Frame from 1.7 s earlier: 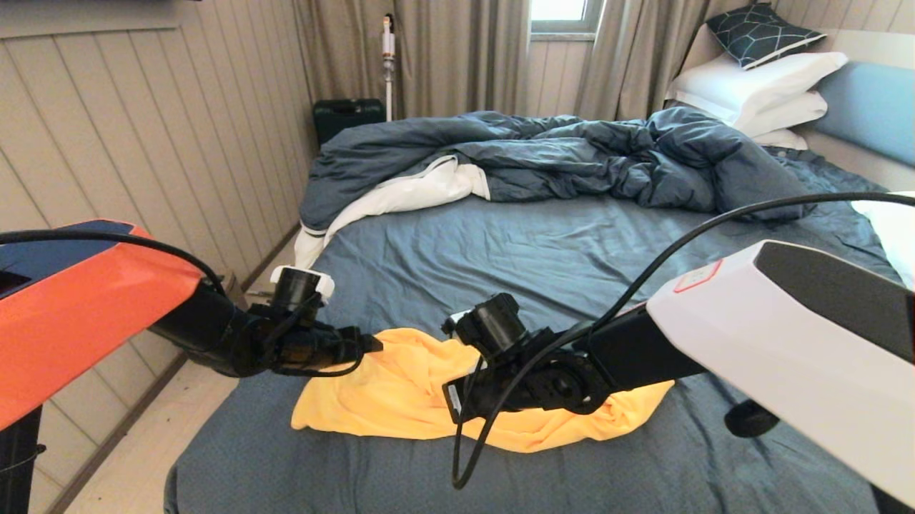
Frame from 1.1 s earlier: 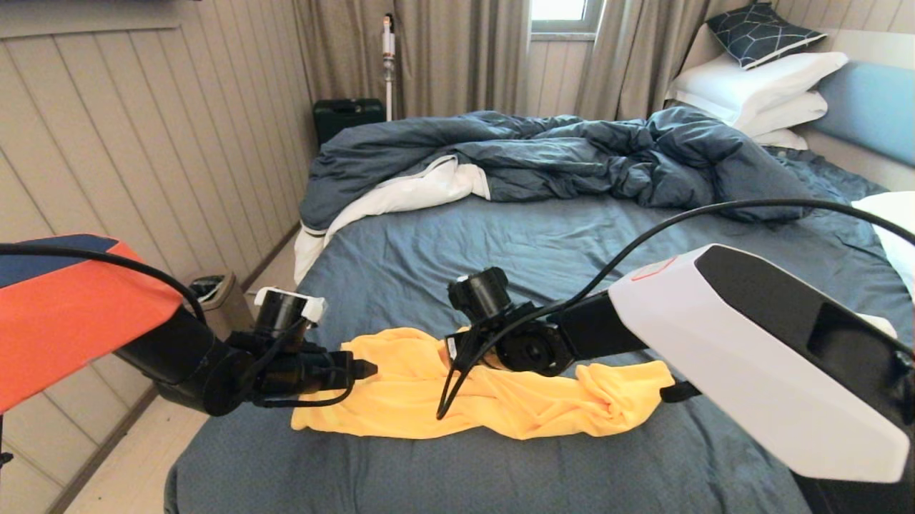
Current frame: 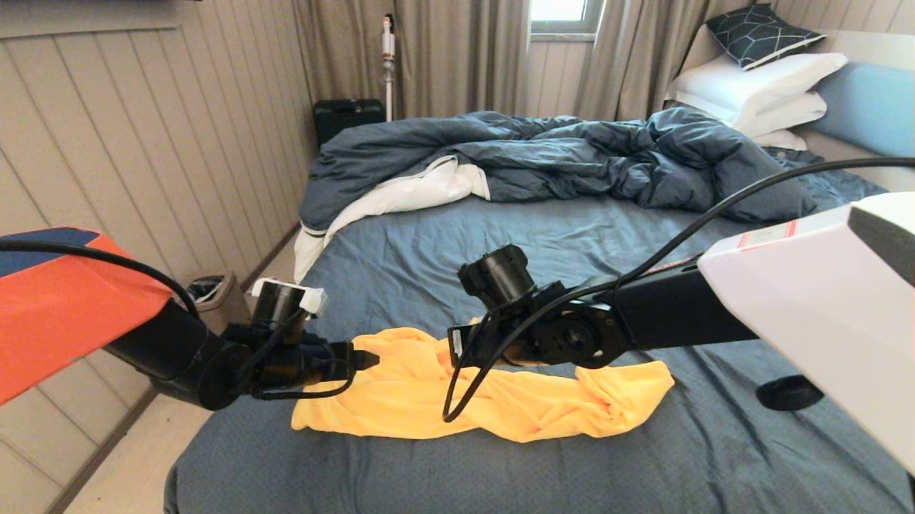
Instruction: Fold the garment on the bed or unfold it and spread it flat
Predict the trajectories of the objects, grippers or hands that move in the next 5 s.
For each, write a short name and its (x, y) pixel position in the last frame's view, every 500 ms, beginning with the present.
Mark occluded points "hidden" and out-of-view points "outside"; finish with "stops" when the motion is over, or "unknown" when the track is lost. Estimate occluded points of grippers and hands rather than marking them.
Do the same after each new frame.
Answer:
robot's left gripper: (341, 364) (341, 364) (337, 371) (334, 377) (334, 377) (333, 367) (336, 343) (366, 331) (425, 316) (460, 337) (473, 338)
robot's right gripper: (473, 345) (458, 365) (467, 345) (478, 324) (490, 308) (493, 306) (498, 286) (523, 257) (546, 226) (561, 211) (559, 215)

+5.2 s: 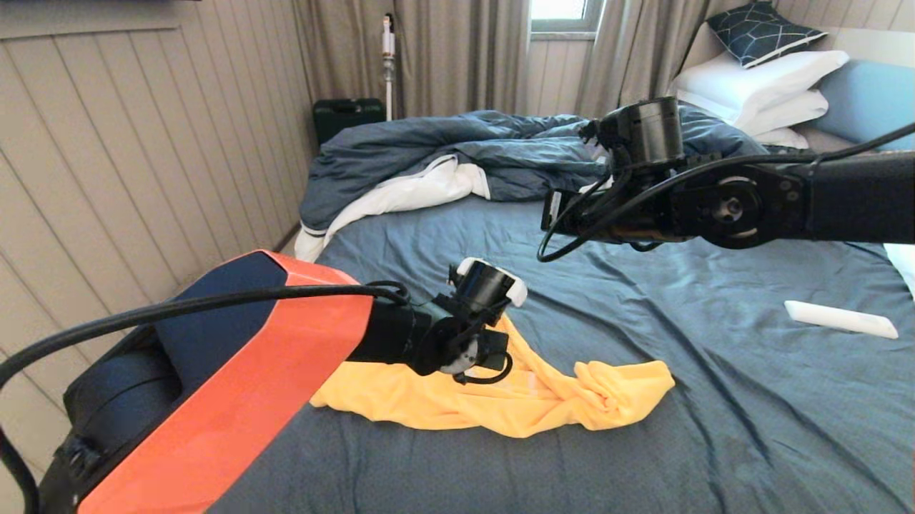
robot's left gripper: (472, 341) (455, 333) (453, 337) (449, 340) (435, 340) (413, 346) (419, 348) (418, 349) (419, 350) (405, 348) (398, 345)
robot's right gripper: (558, 217) (552, 226) (550, 231) (548, 234) (547, 236) (536, 247) (480, 317) (484, 341) (485, 350) (490, 358) (491, 359)

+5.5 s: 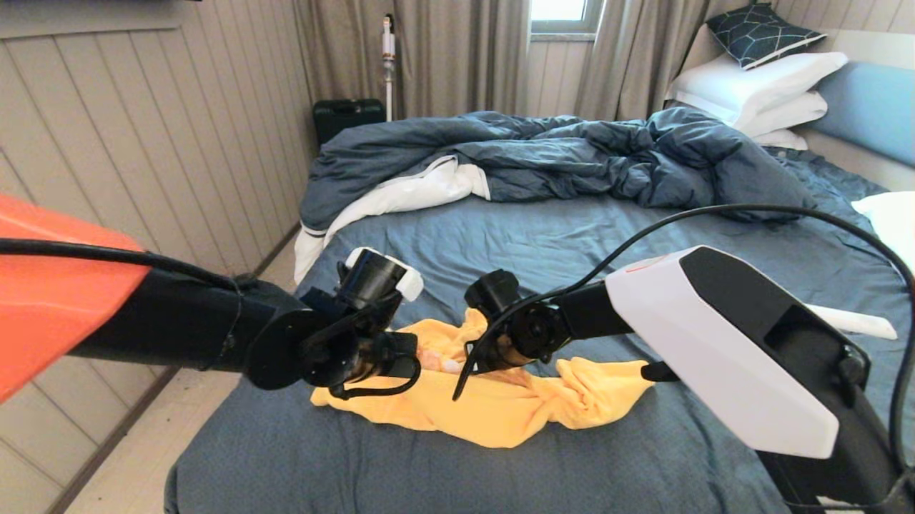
yellow T-shirt: (472, 388) (461, 395) (447, 409) (433, 423) stops
robot's left gripper: (382, 352) (357, 435) outside outside outside (322, 398) (343, 357) (341, 353) (342, 355) (344, 359) (345, 364)
robot's right gripper: (495, 359) (497, 357) (499, 354) (500, 354) (504, 349) (512, 323) (517, 314) (531, 304) (561, 332) (538, 382) (536, 395)

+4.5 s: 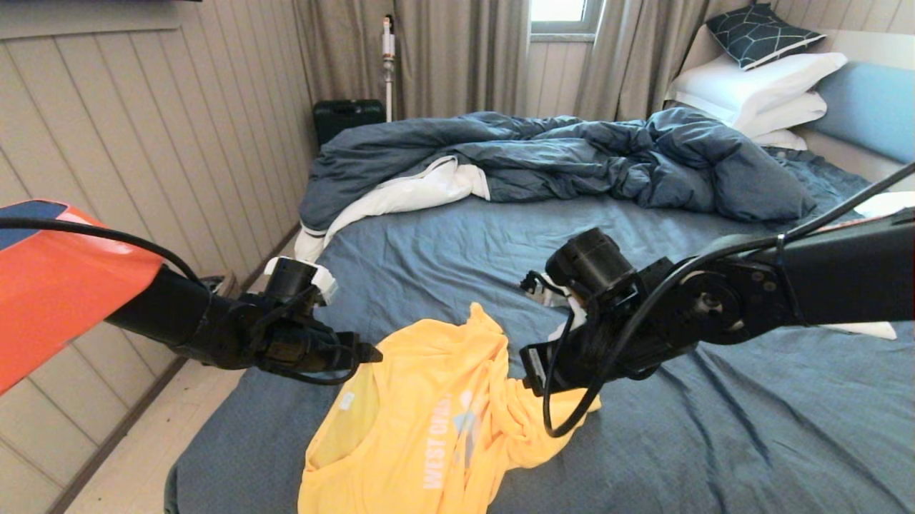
yellow T-shirt: (430, 427) (430, 427) (430, 427) (430, 427) (432, 428) (433, 430) (446, 436) (459, 442) stops
robot's right gripper: (540, 379) (537, 394) (514, 399) (503, 407) (507, 411) (523, 417) (611, 482) (646, 512) (634, 444) (574, 331) (525, 334)

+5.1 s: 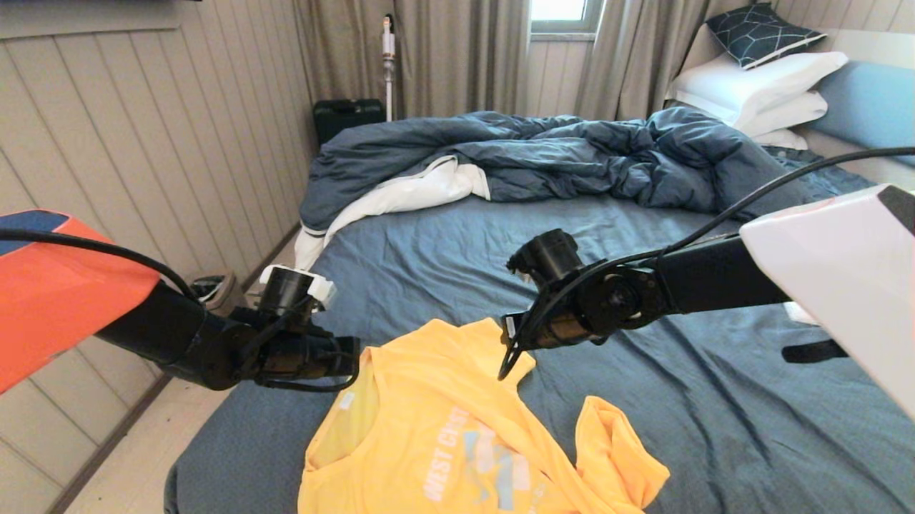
yellow T-shirt: (463, 443) (463, 443) (463, 443) (463, 443) (463, 443) (463, 442) (461, 438) (456, 432) (450, 427) (444, 423) (442, 421)
robot's left gripper: (346, 360) (400, 320) (441, 325) (427, 322) (425, 331) (426, 332) (401, 306) (373, 274) (352, 269) (335, 265) (333, 272)
robot's right gripper: (526, 335) (590, 302) (637, 303) (647, 311) (646, 311) (645, 312) (644, 319) (642, 322) stops

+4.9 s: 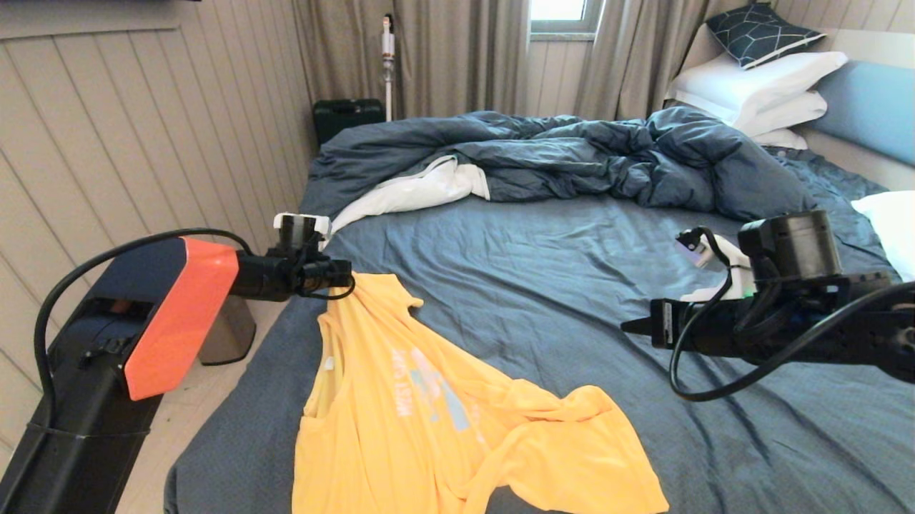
yellow T-shirt: (442, 421) (442, 421) (442, 421) (442, 421) (442, 421) (442, 421) (443, 418) (446, 413) (449, 408) (451, 402) (452, 397)
robot's left gripper: (334, 272) (329, 268) (297, 303) (277, 329) (283, 339) (282, 342) (282, 343) (285, 348) stops
robot's right gripper: (638, 326) (632, 324) (575, 331) (532, 363) (520, 395) (502, 383) (492, 379) (494, 381) (533, 327) (556, 300) (576, 295)

